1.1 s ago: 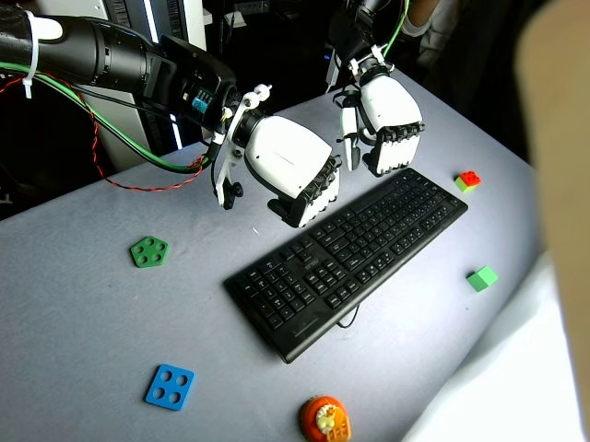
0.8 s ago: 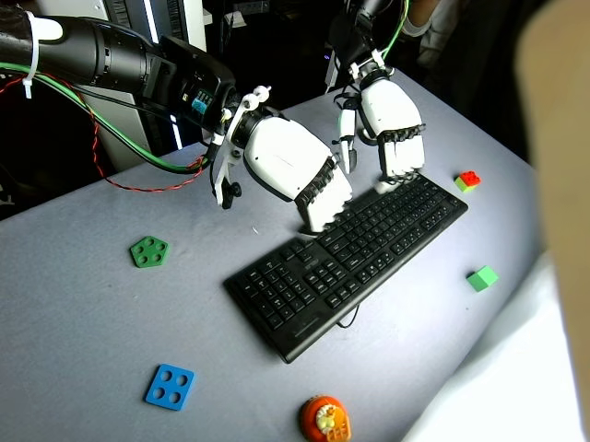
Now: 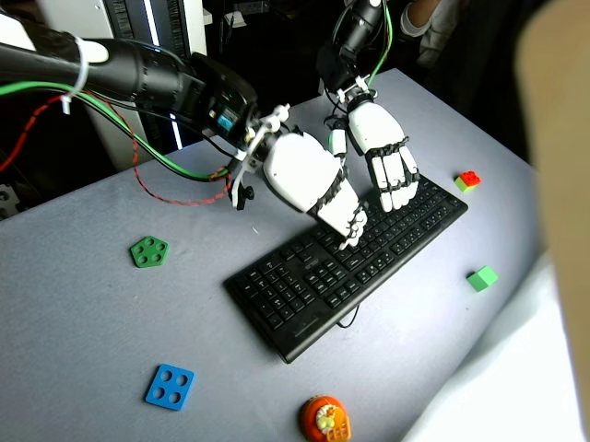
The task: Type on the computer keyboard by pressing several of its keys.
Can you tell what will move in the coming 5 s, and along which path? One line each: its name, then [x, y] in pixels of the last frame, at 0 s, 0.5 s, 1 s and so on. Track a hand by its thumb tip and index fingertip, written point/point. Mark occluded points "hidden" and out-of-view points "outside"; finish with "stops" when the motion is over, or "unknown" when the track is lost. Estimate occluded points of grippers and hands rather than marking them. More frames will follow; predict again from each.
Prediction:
left robot hand: [319, 192]/[362, 222] [330, 195]/[372, 227] [338, 193]/[381, 231] [332, 195]/[373, 235] [330, 195]/[368, 233] [329, 196]/[370, 236] [324, 195]/[367, 235] [314, 192]/[360, 229] [304, 190]/[354, 224] [299, 189]/[349, 222] [296, 190]/[346, 222]
right robot hand: [342, 183]/[387, 209] [348, 192]/[391, 216] [348, 192]/[394, 215] [348, 192]/[394, 215] [348, 192]/[390, 217] [348, 193]/[391, 217] [350, 195]/[392, 218] [355, 198]/[395, 221] [361, 201]/[398, 223] [370, 200]/[403, 222] [379, 194]/[406, 216]

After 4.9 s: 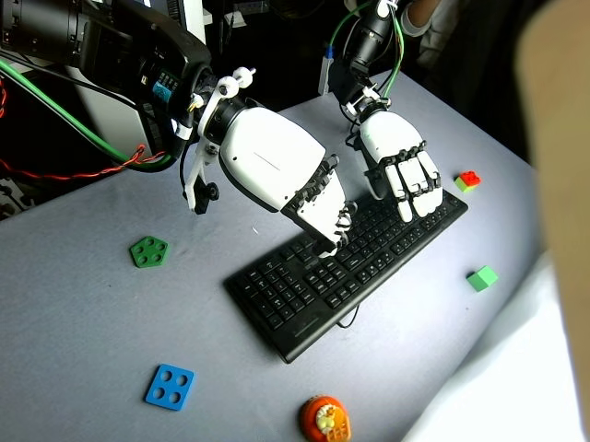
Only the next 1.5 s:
left robot hand: [296, 190]/[347, 222] [294, 191]/[341, 221] [293, 192]/[336, 219] [291, 193]/[330, 218]
right robot hand: [380, 197]/[407, 220] [374, 183]/[399, 202] [368, 169]/[391, 184] [361, 155]/[383, 166]

